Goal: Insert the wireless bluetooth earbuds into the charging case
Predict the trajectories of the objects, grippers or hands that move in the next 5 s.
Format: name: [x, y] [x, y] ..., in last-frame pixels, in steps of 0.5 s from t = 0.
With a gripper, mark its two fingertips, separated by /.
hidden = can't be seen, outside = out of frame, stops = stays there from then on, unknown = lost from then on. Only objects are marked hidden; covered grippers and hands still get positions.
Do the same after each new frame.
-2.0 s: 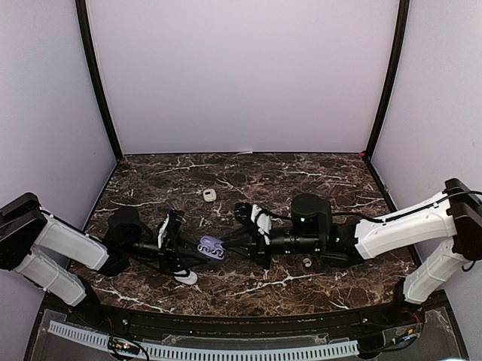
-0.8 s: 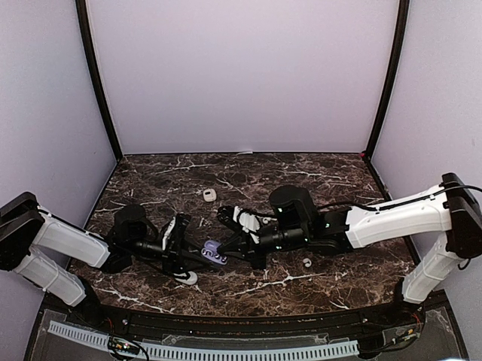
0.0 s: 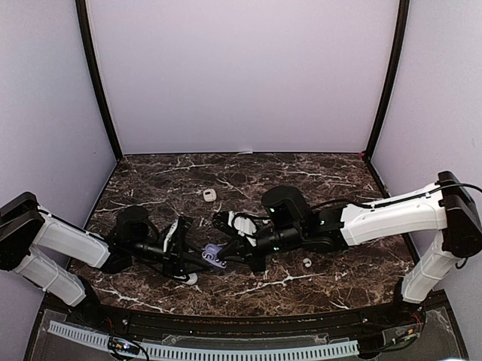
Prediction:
purple charging case: [214, 256] [214, 257] [214, 255] [214, 254] [215, 254] [216, 254] [217, 253] [218, 252] [216, 249] [194, 230] [178, 217]
left gripper: [206, 256]/[212, 267] [206, 258]/[212, 269] [206, 256]/[212, 266] [207, 255]/[213, 266] [207, 254]/[214, 265] [207, 255]/[214, 265] [209, 252]/[216, 264] [210, 250]/[217, 261] [209, 245]/[215, 257] [190, 226]/[194, 235] [180, 210]/[181, 222]
right gripper: [218, 254]/[219, 258] [218, 256]/[219, 259] [218, 256]/[220, 260] [225, 252]/[227, 256] [226, 257]/[228, 261] [227, 256]/[228, 260] [235, 237]/[236, 241] [232, 239]/[233, 243] [232, 239]/[233, 243] [246, 231]/[247, 235] [256, 225]/[257, 229]

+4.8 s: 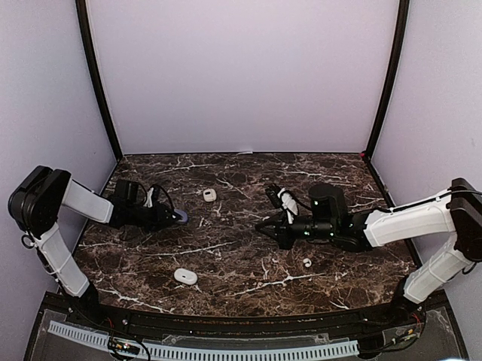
white oval charging case: [185, 277] [185, 277] [185, 277] [185, 277] [185, 277] [185, 277] hidden hidden [224, 255] [237, 251] [247, 251]
left gripper: [178, 212]/[180, 221] [179, 214]/[180, 226] [179, 246]/[179, 258] [184, 268]/[181, 280] [189, 271]/[185, 285] [194, 273]/[189, 288] [201, 272]/[196, 285] [211, 263]/[208, 275] [222, 255]/[220, 266] [238, 247]/[238, 259] [246, 247]/[246, 259]
right gripper: [255, 225]/[256, 229] [257, 224]/[258, 229] [261, 219]/[254, 232] [264, 215]/[250, 236] [264, 214]/[250, 238] [264, 215]/[250, 239] [264, 214]/[252, 240] [267, 211]/[257, 241] [269, 209]/[261, 242] [267, 220]/[265, 255] [257, 236]/[262, 265]

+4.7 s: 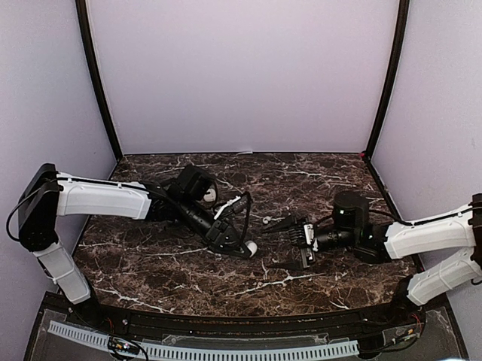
white oval charging case: [248, 247] [246, 255] [246, 257] [247, 258] [249, 257] [249, 248] [249, 242] [250, 242] [249, 241] [244, 245] [240, 245]
left gripper: [247, 244]/[248, 256] [246, 250]/[244, 262] [245, 253]/[243, 263] [239, 244]/[237, 254] [221, 222]/[223, 238] [216, 217]/[220, 241] [232, 229]/[234, 253] [244, 234]/[245, 252] [247, 235]/[249, 248] [240, 239]/[243, 251] [236, 239]/[239, 251]
right gripper: [264, 230]/[267, 266] [251, 241]/[258, 265] [248, 249]/[253, 263] [248, 252]/[252, 263] [252, 251]/[255, 262] [253, 241]/[254, 253] [253, 235]/[252, 246] [254, 234]/[253, 246] [255, 233]/[252, 245] [257, 226]/[254, 241] [254, 226]/[255, 249]

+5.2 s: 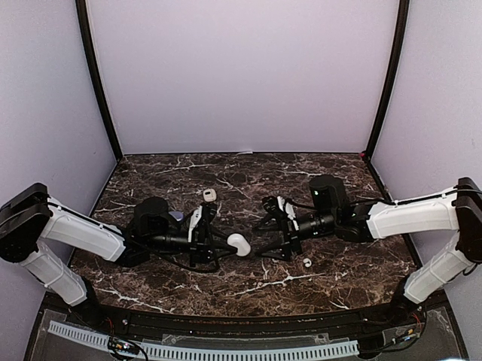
white oval charging case: [239, 244] [238, 248] [237, 250] [235, 249] [232, 246] [229, 244] [226, 244] stops
white earbud: hidden hidden hidden [267, 220] [267, 220] [267, 220] [266, 220] [266, 222] [267, 229] [270, 236] hidden
left gripper: [234, 238]/[237, 250] [233, 241]/[236, 254] [231, 244]/[234, 257] [228, 245]/[232, 257] [225, 243]/[229, 254] [222, 241]/[226, 252] [219, 241]/[223, 251] stops
right gripper: [252, 228]/[255, 254] [241, 230]/[243, 256] [244, 229]/[245, 252] [251, 225]/[250, 246] [261, 215]/[265, 232] [269, 209]/[277, 218] [265, 213]/[271, 220] [260, 217]/[267, 222] [264, 226]/[270, 231] [267, 234]/[272, 239] [262, 235]/[269, 240]

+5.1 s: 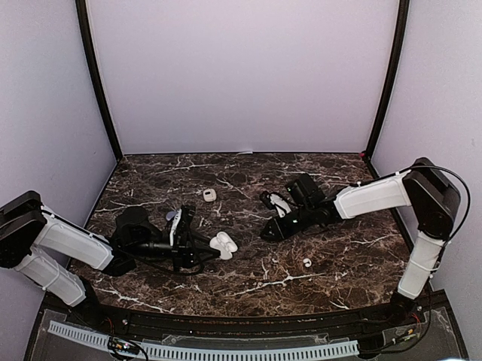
right gripper: [261, 235]/[268, 241] [262, 234]/[269, 240] [266, 232]/[272, 238] [272, 232]/[278, 238] [273, 231]/[281, 238] [274, 230]/[281, 236] [274, 228]/[282, 235] [275, 225]/[282, 232] [277, 224]/[283, 229] [276, 227]/[283, 232] [274, 229]/[281, 234]

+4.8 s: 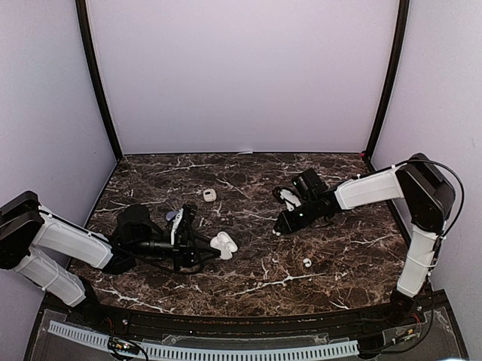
white oval charging case: [223, 245] [223, 245] [224, 244] [227, 241] [230, 237] [230, 235] [230, 234] [230, 231] [230, 233] stops
white earbud: [276, 232] [277, 232] [274, 225] [268, 216] [263, 208] [258, 207] [252, 212] [236, 224] [229, 225] stops
left gripper: [217, 242]/[221, 253] [217, 242]/[221, 253] [218, 242]/[222, 252] [220, 239]/[224, 250] [223, 234]/[227, 245] stops
right gripper: [274, 229]/[281, 234] [275, 228]/[281, 233] [273, 221]/[277, 226] [268, 212]/[271, 217] [265, 205]/[266, 210] [259, 203]/[261, 209] [253, 208]/[255, 213] [237, 220]/[239, 225] [231, 222]/[232, 227] stops

